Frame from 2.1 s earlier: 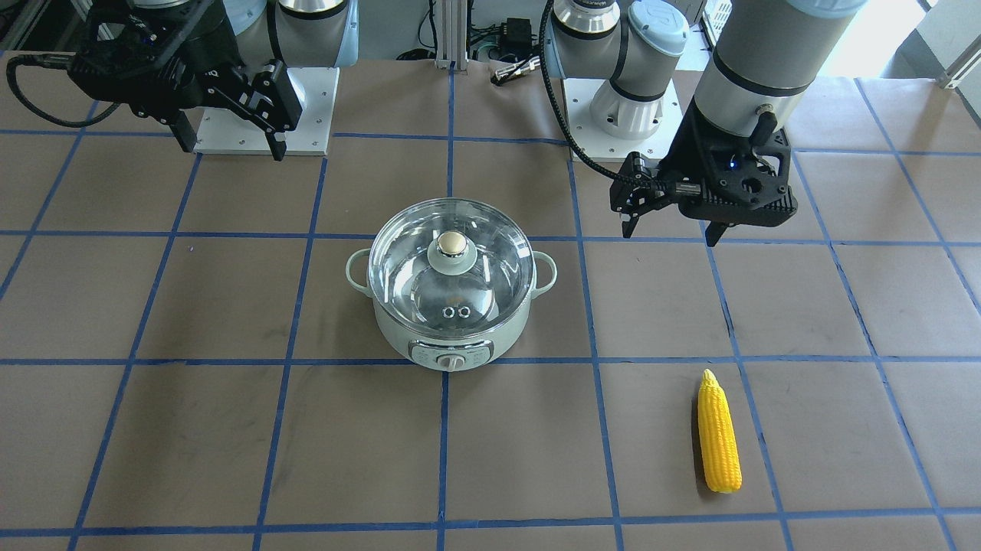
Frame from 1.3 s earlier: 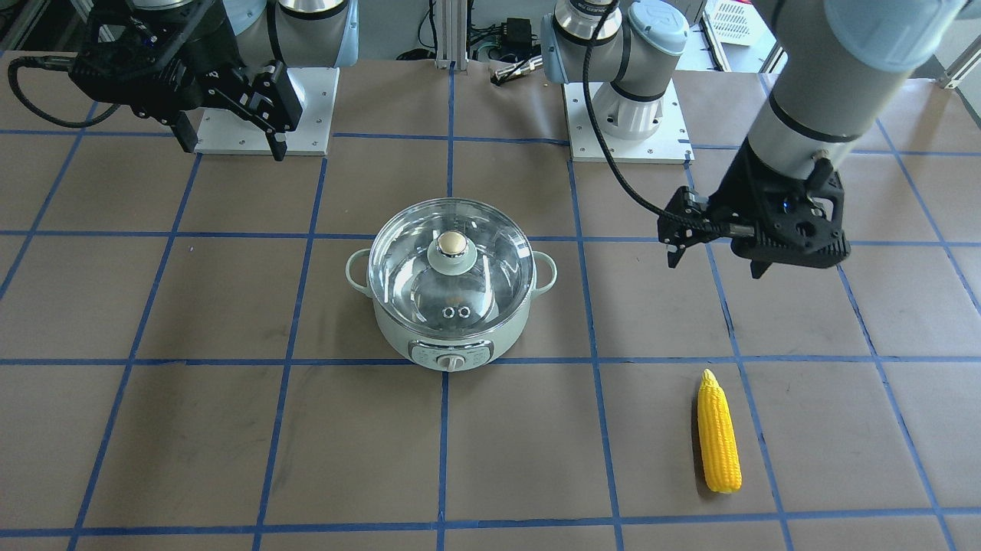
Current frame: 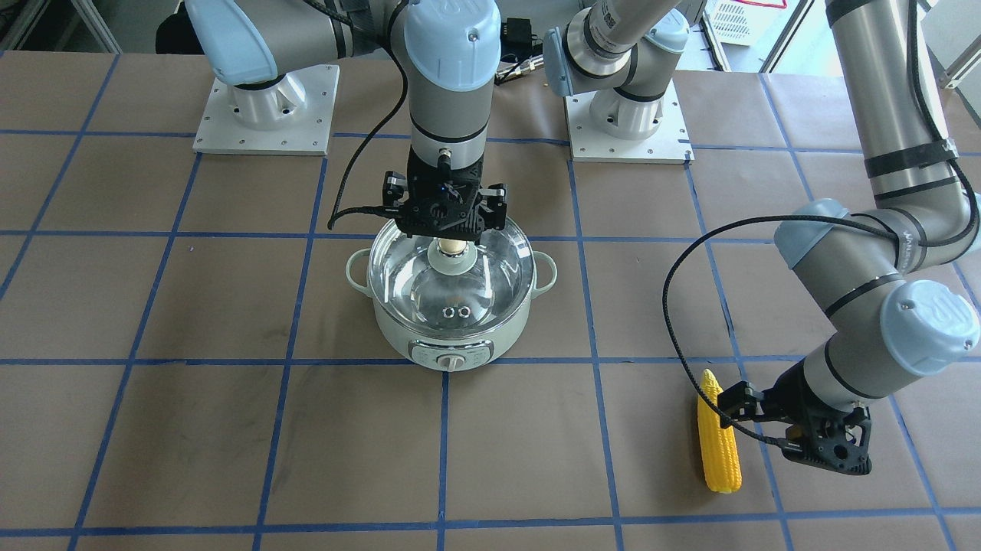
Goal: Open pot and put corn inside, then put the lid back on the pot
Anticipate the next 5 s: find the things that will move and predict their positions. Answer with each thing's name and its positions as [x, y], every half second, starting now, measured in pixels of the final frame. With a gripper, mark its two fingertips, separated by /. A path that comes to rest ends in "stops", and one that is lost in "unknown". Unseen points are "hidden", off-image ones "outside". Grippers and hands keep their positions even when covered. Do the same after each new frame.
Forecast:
glass pot lid with knob: [451, 263] [450, 263] [442, 257] [433, 250] [382, 232] [283, 203] [228, 193] stops
yellow corn cob: [717, 433] [717, 433] [720, 426] [723, 419] [704, 396] [616, 341] [480, 284] [463, 283] [454, 285] stops
robot's left gripper: [784, 444]/[723, 431] [758, 462]/[703, 454] [743, 467]/[692, 459] [730, 465]/[704, 461] [723, 431]/[695, 429] [624, 371]/[598, 370] [484, 307]/[458, 303] [453, 281]/[429, 277] [455, 282]/[433, 278] [464, 285]/[430, 280] [487, 282]/[425, 275]
robot's right gripper: [469, 246]/[404, 238] [477, 261]/[418, 254] [469, 262]/[427, 257] [462, 260]/[429, 256] [413, 213]/[374, 207] [261, 182]/[216, 176] [225, 172]/[179, 166] [229, 169]/[184, 163] stops

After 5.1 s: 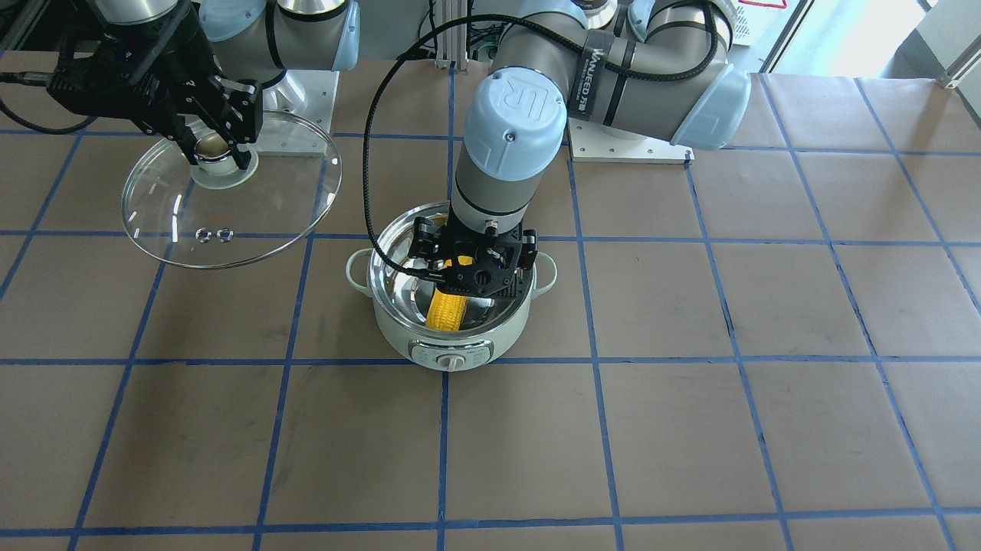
glass pot lid with knob: [231, 188] [321, 212] [410, 236] [445, 253] [450, 259] stops
robot's left gripper: [494, 279]/[429, 273] [585, 290]/[510, 284] [731, 296]/[653, 301] [757, 277]/[677, 282] [741, 263]/[664, 269] [737, 267]/[661, 272] stops
robot's right gripper: [233, 167]/[188, 162] [271, 177]/[228, 173] [413, 214]/[374, 209] [461, 238]/[426, 232] [461, 257]/[427, 250] stops

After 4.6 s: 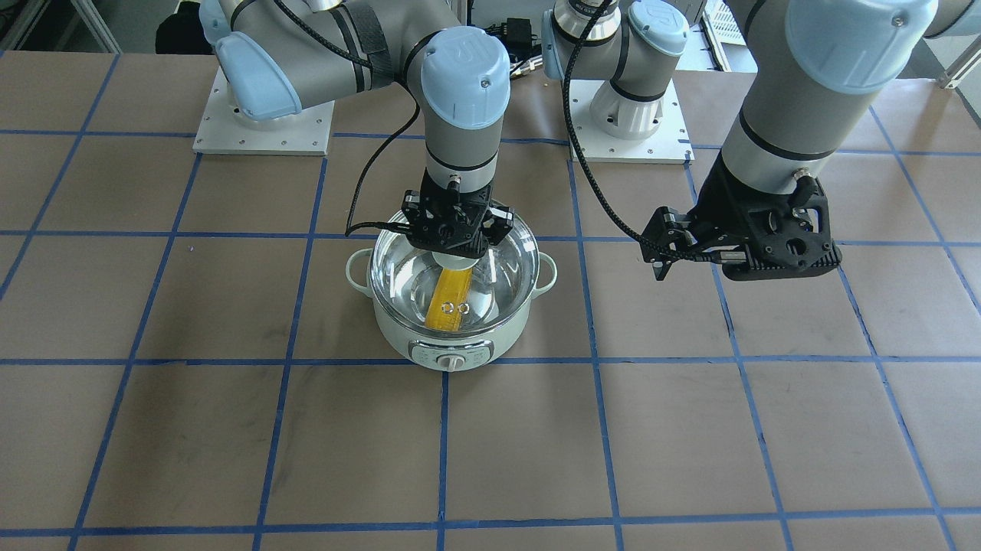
robot's right gripper: [468, 258]/[435, 252] [466, 257]/[433, 251] [466, 258]/[433, 252] [462, 260]/[430, 254] [463, 261]/[430, 254] [463, 261]/[430, 254] [464, 261]/[429, 254] [476, 258]/[415, 246] [473, 258]/[416, 247] [461, 258]/[429, 251] [461, 255]/[429, 249]

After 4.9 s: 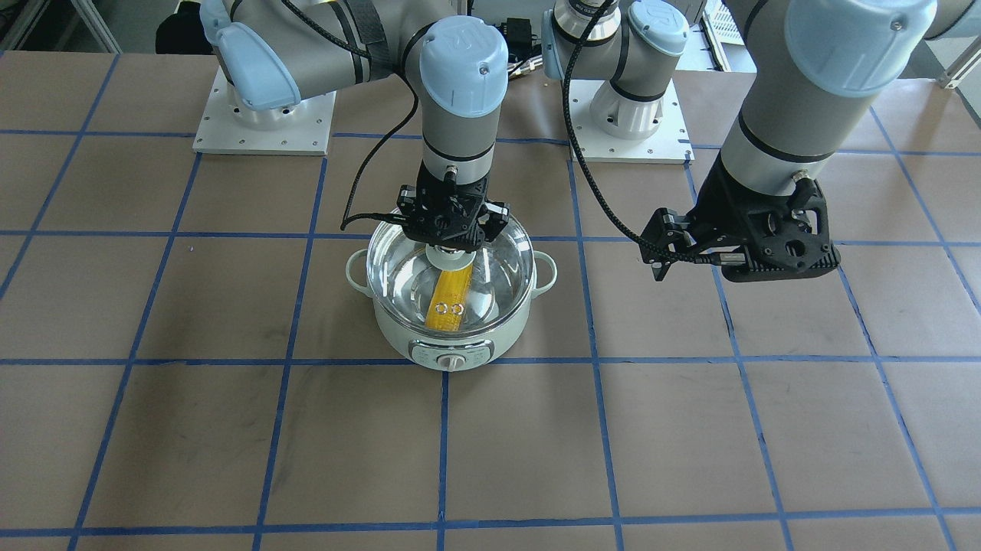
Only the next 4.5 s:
robot's right gripper: [461, 256]/[429, 250] [461, 254]/[428, 248] [462, 257]/[429, 250] [462, 258]/[429, 251] [463, 259]/[431, 252] [462, 259]/[430, 252] [464, 259]/[427, 251] [469, 241]/[404, 229] [358, 194]/[280, 185] [255, 186]/[169, 179]

